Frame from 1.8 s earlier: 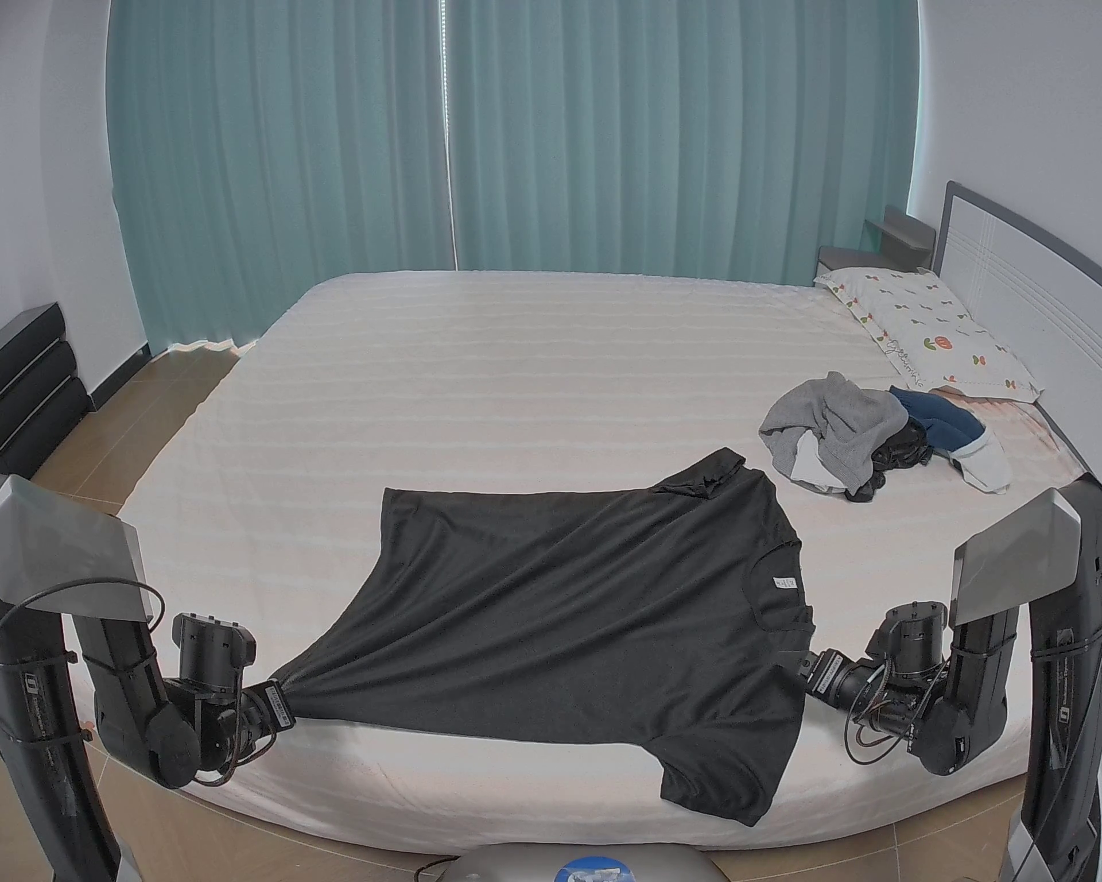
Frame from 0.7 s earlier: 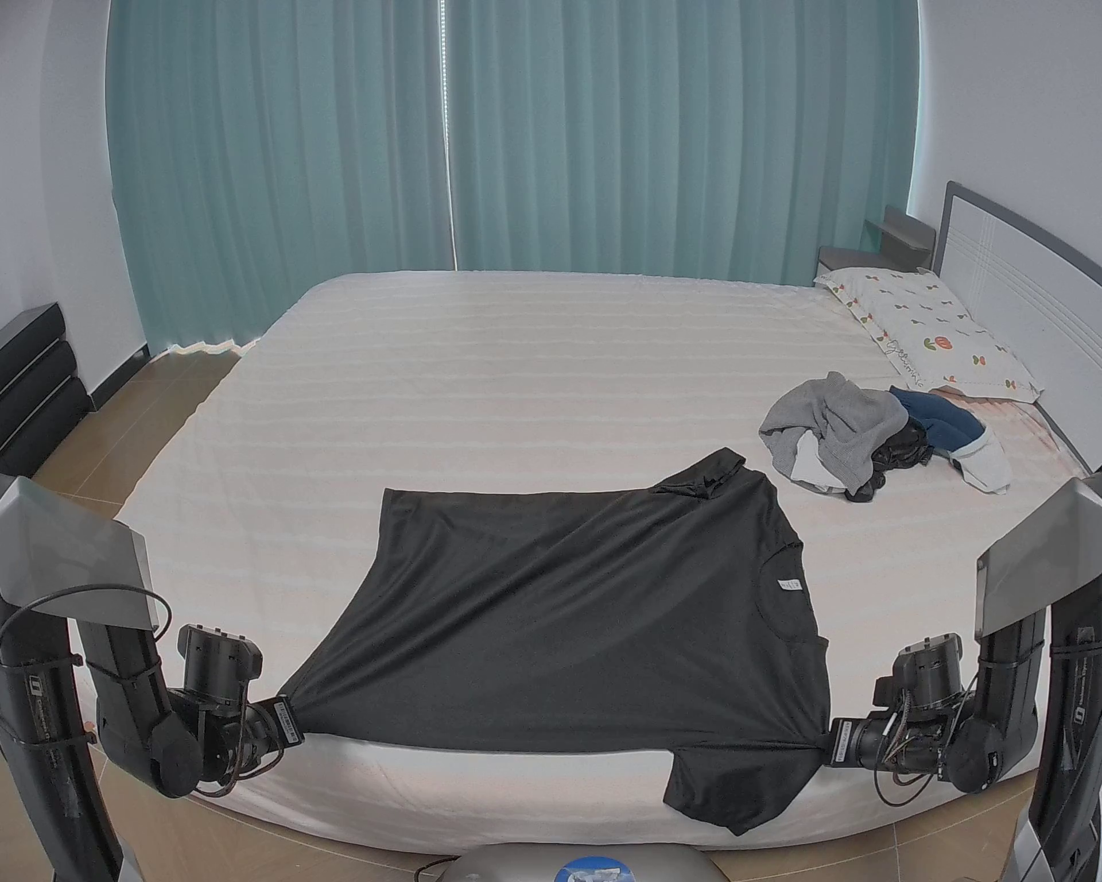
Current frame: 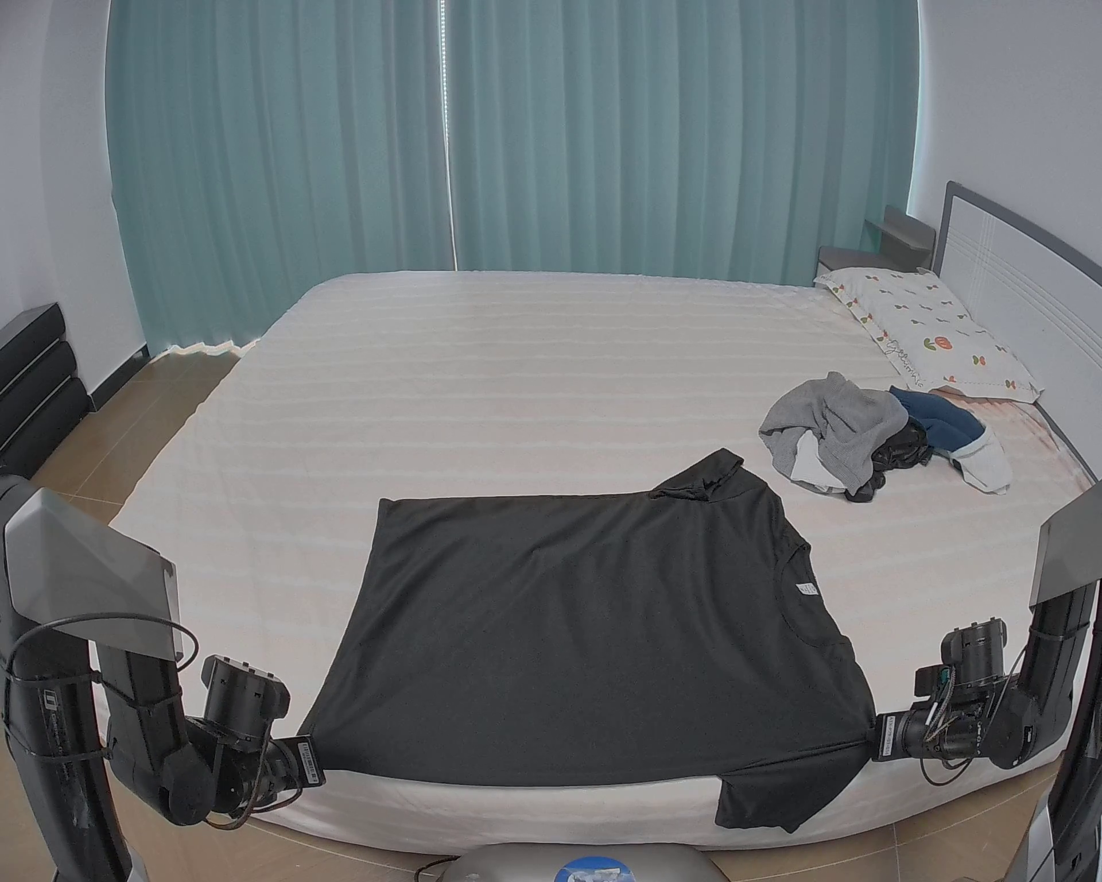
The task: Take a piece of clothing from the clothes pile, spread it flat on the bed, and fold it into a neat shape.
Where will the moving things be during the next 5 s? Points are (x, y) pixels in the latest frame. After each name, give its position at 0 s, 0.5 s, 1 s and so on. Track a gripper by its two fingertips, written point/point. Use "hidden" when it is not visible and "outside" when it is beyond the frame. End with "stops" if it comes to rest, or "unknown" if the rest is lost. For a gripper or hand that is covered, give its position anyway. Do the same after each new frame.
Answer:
black T-shirt: (606, 641) (608, 641) (608, 644) (608, 670) (611, 677) (616, 676) stops
robot's left gripper: (290, 757)/(296, 757) (266, 744)/(340, 731) (265, 688)/(329, 653) (296, 701)/(356, 663) (300, 701)/(358, 660) (306, 708)/(362, 666) (323, 706)/(373, 655) (330, 709)/(379, 657) stops
robot's right gripper: (873, 727)/(877, 726) (846, 679)/(904, 685) (818, 601)/(858, 645) (798, 604)/(837, 649) (790, 612)/(829, 656) (766, 571)/(805, 616) (732, 511)/(773, 558) (722, 479)/(767, 523) (715, 484)/(760, 526) (680, 479)/(725, 519) (694, 409)/(735, 446)

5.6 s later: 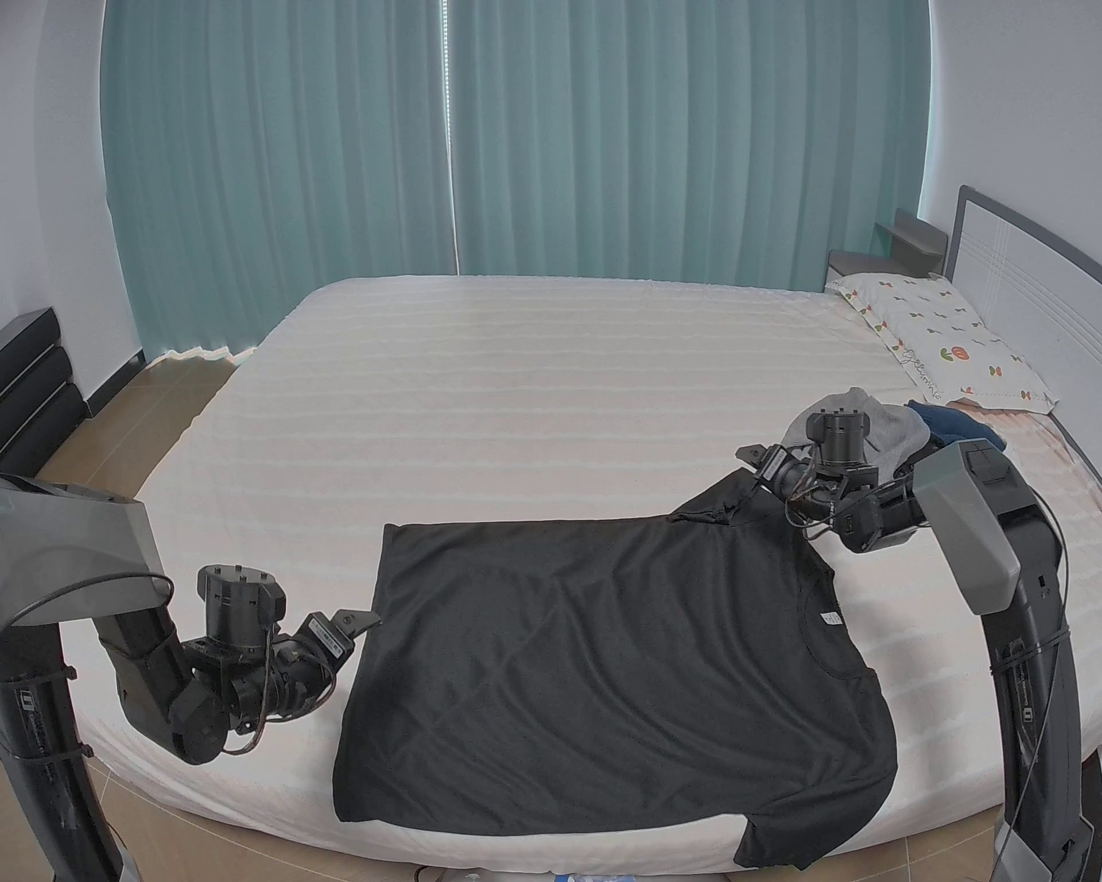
black T-shirt: (623, 675) (623, 675) (623, 675) (623, 675) (623, 672) (622, 668) (622, 665) (620, 651) (620, 657) stops
robot's left gripper: (329, 672)/(373, 614) (337, 544)/(379, 485) (362, 546)/(406, 498) (380, 555)/(414, 520) (392, 544)/(395, 541) (391, 544)/(393, 542) (371, 508)/(373, 505) (361, 502)/(363, 499) (361, 506)/(363, 503) (366, 521)/(375, 511) (348, 551)/(389, 505)
robot's right gripper: (753, 450)/(797, 489) (779, 459)/(821, 498) (783, 466)/(826, 505) (787, 474)/(829, 512) (774, 489)/(818, 522) (796, 508)/(801, 511) (815, 464)/(817, 466) (821, 464)/(823, 465) (814, 472)/(816, 474) (807, 487)/(810, 489) (793, 476)/(835, 508)

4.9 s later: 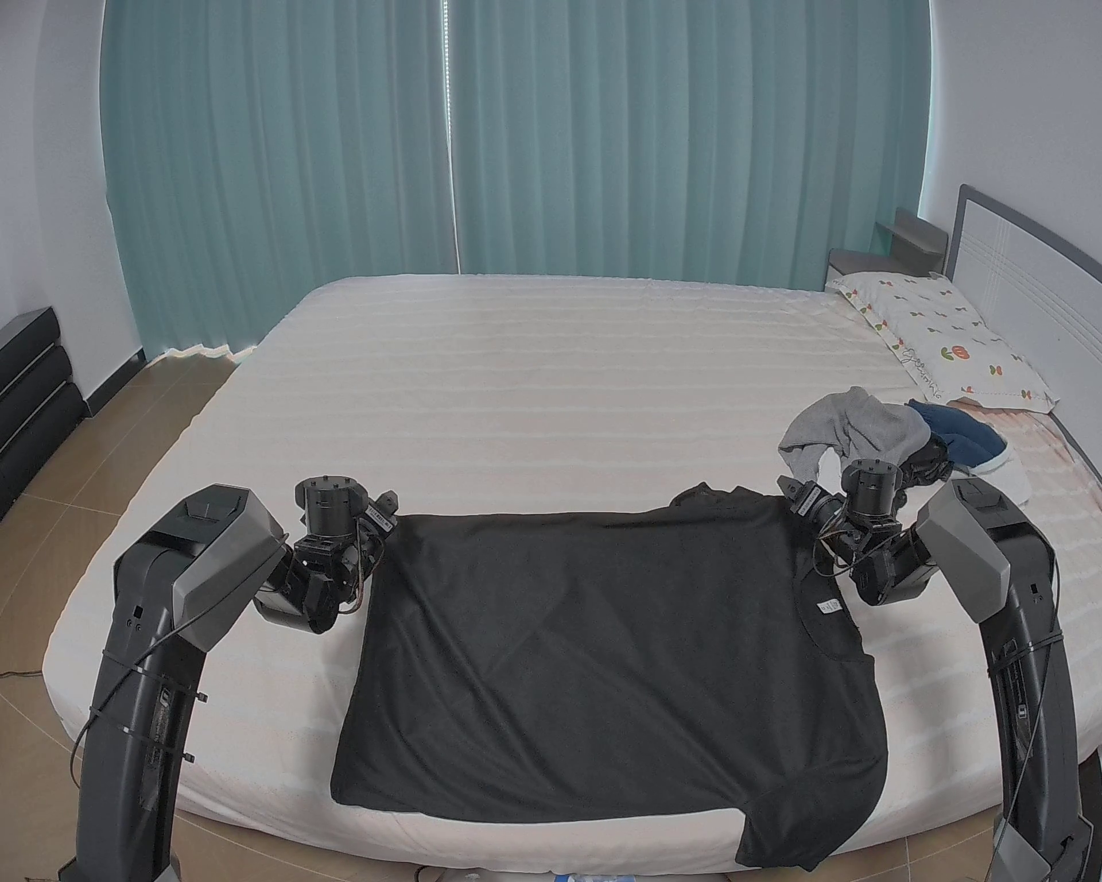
black T-shirt: (620, 665) (620, 665) (620, 665) (620, 647) (618, 612) (616, 595) stops
robot's left gripper: (351, 546)/(391, 500) (333, 566)/(377, 517) (328, 659)/(374, 604) (337, 713)/(383, 655) (338, 727)/(388, 674) (350, 723)/(408, 680) (350, 719)/(412, 683) (369, 712)/(372, 710) (360, 720)/(363, 718) (363, 710)/(367, 708) (362, 710)/(366, 708)
robot's right gripper: (789, 474)/(831, 506) (812, 512)/(856, 548) (838, 601)/(883, 637) (842, 634)/(882, 670) (840, 648)/(881, 682) (837, 650)/(879, 684) (835, 651)/(877, 684) (835, 653)/(877, 686) (845, 660)/(889, 692) (837, 666)/(880, 697) (844, 649)/(857, 659)

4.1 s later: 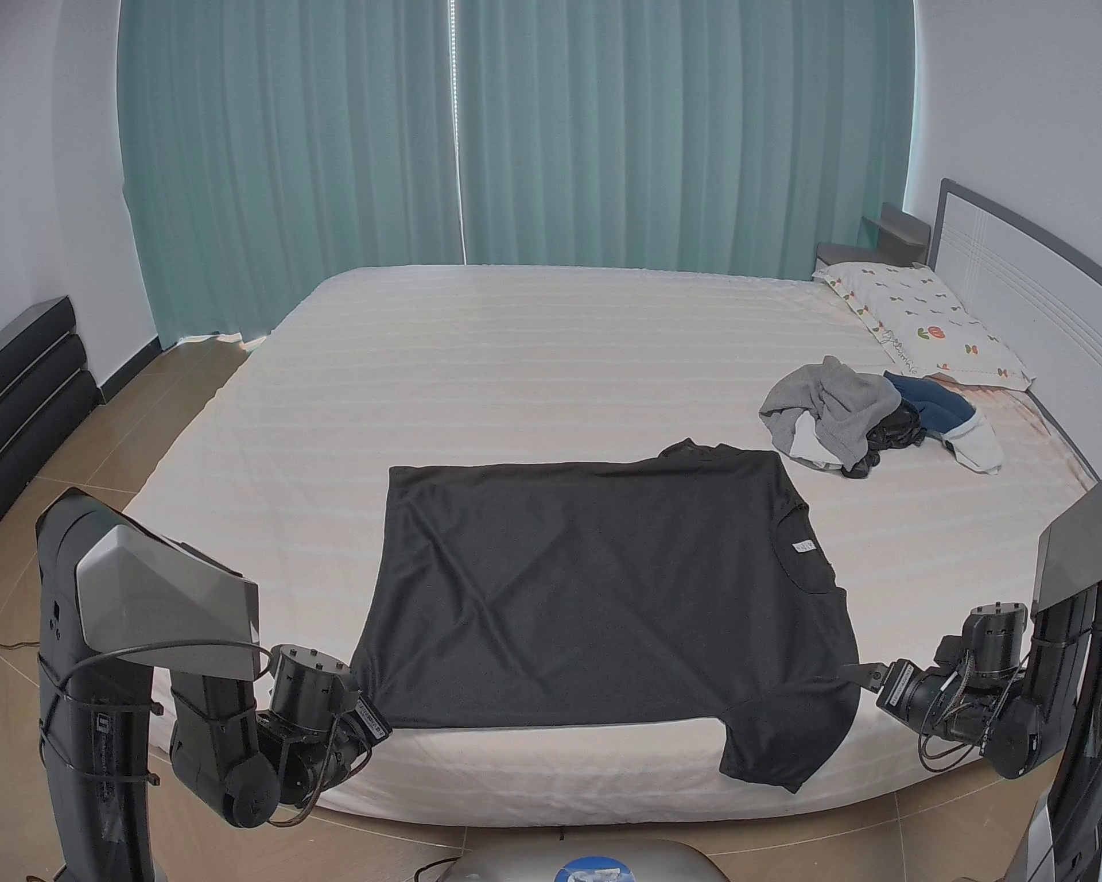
black T-shirt: (616, 594) (616, 594) (615, 593) (614, 592) (613, 591) (613, 591) (613, 591) (614, 591) (615, 593) (615, 602) (615, 618)
robot's left gripper: (362, 721)/(365, 719) (363, 709)/(366, 706) (362, 710)/(365, 708) (362, 709)/(365, 706) (361, 710)/(365, 707) (361, 710)/(365, 708) (361, 710)/(365, 707) (362, 709)/(365, 706) (356, 711)/(359, 709) (342, 724)/(346, 723) (334, 747)/(338, 746)
robot's right gripper: (845, 665)/(889, 696) (835, 660)/(877, 691) (849, 643)/(852, 646) (845, 603)/(848, 604) (830, 597)/(868, 628) (825, 676)/(865, 690) (806, 681)/(847, 692) (840, 694)/(843, 695) (863, 712)/(865, 713) (874, 718)/(876, 719) (885, 745)/(888, 745)

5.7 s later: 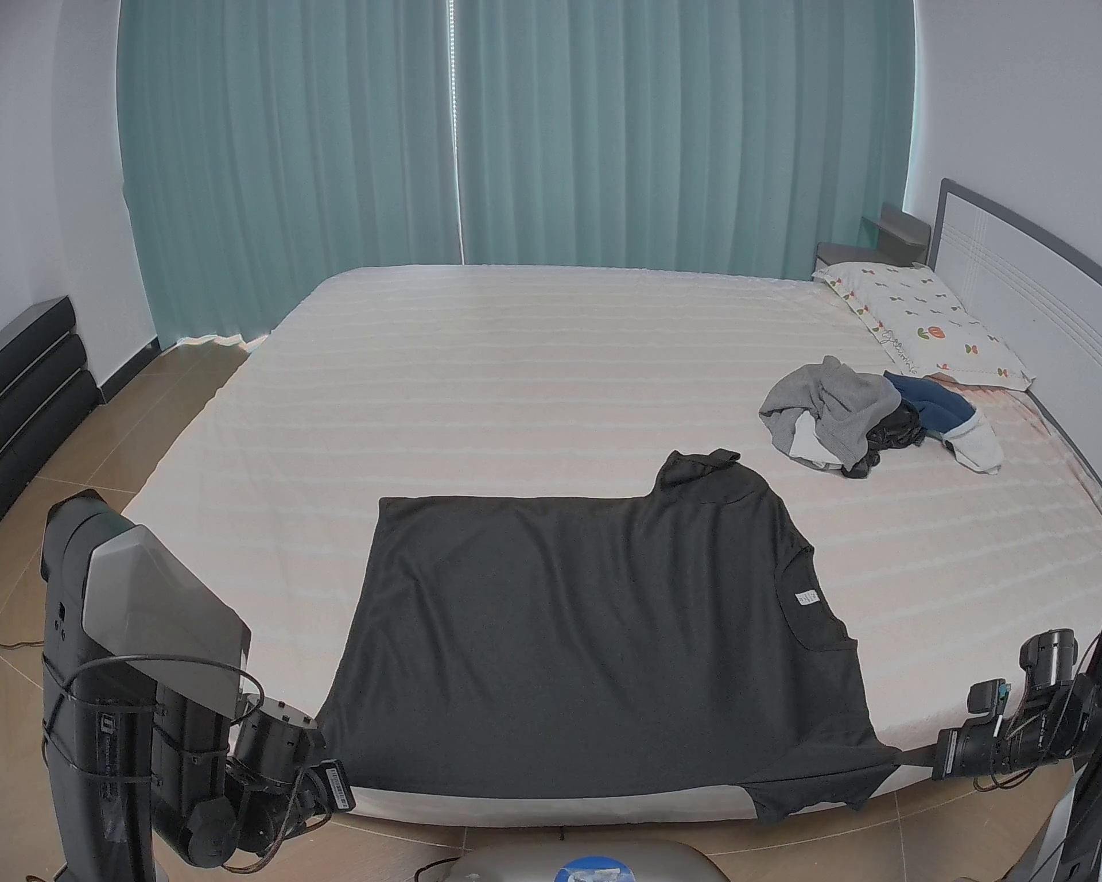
black T-shirt: (613, 644) (611, 653) (608, 625) (606, 602) (606, 598) (606, 600) (605, 603) (603, 603) (603, 603) (602, 608) (602, 620)
robot's left gripper: (316, 775)/(320, 775) (319, 780)/(323, 780) (308, 687)/(312, 686) (312, 643)/(316, 641) (304, 636)/(307, 634) (311, 647)/(314, 645) (334, 616)/(337, 614) (351, 614)/(355, 612) (357, 619)/(360, 617) (325, 634)/(385, 599) (293, 629)/(348, 584)
robot's right gripper: (900, 752)/(902, 752) (902, 754)/(904, 754) (897, 678)/(899, 678) (894, 628)/(897, 629) (911, 613)/(913, 613) (910, 632)/(913, 632) (880, 600)/(882, 600) (849, 587)/(852, 587) (830, 587)/(833, 587) (805, 578)/(849, 592) (828, 558)/(860, 604)

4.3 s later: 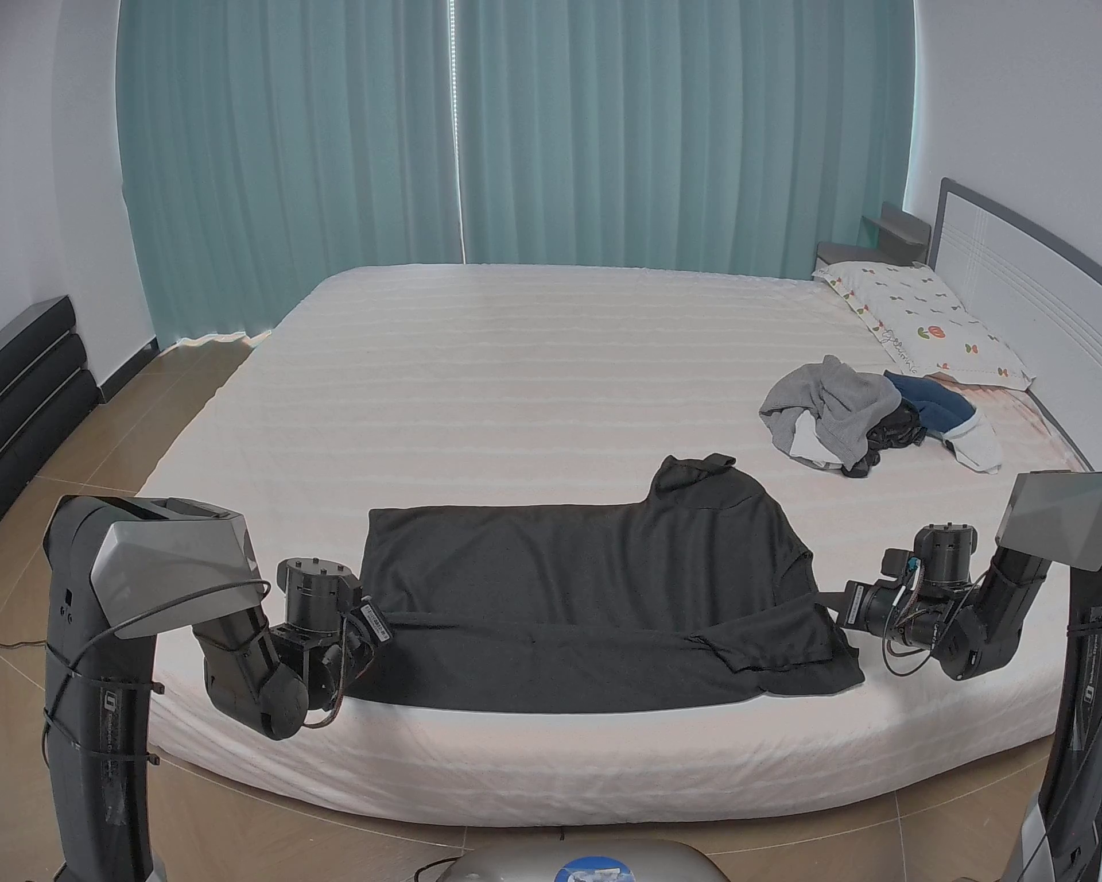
black T-shirt: (603, 603) (602, 615) (601, 627) (601, 637) (601, 644) stops
robot's left gripper: (343, 627)/(375, 610) (295, 626)/(354, 587) (304, 644)/(354, 593) (320, 683)/(368, 632) (326, 697)/(376, 649) stops
robot's right gripper: (819, 588)/(834, 592) (820, 557)/(861, 585) (817, 587)/(843, 647) (792, 650)/(826, 706) (769, 672)/(813, 720) (771, 668)/(815, 716) (774, 684)/(806, 717) (798, 693)/(800, 696) (804, 688)/(806, 691) (806, 712)/(808, 714) (779, 699)/(832, 733)

